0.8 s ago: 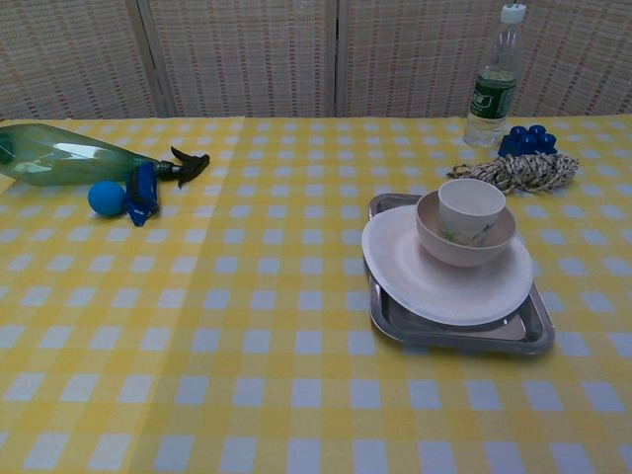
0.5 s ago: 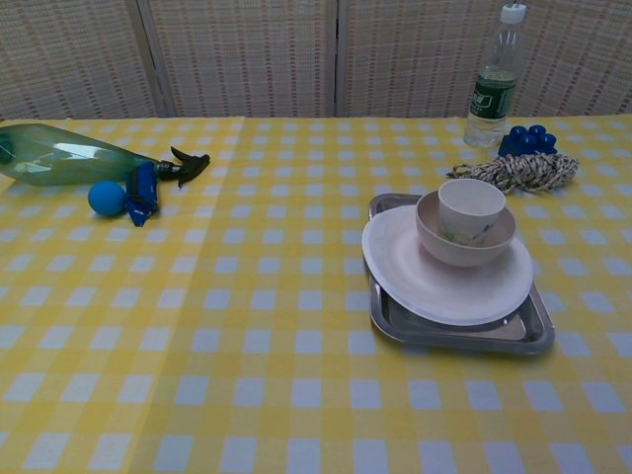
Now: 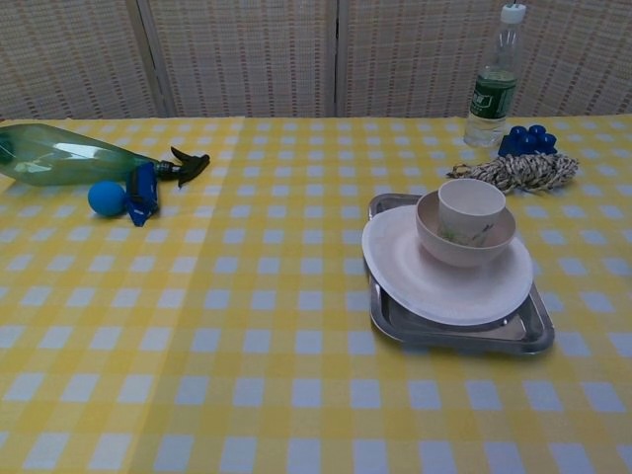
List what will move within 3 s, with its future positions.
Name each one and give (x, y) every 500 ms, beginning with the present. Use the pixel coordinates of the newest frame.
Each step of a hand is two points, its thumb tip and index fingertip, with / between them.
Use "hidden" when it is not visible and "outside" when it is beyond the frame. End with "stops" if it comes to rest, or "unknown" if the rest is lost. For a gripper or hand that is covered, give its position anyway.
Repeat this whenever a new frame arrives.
white paper cup with green print: (467, 218) (467, 218) (469, 216) (433, 183) (356, 179) (307, 236) (300, 241)
right robot hand: outside (495, 230)/(476, 202) (488, 228)/(479, 208) (448, 195)/(448, 183) (373, 190)/(372, 180) (330, 251)/(301, 203) (336, 264)/(265, 158)

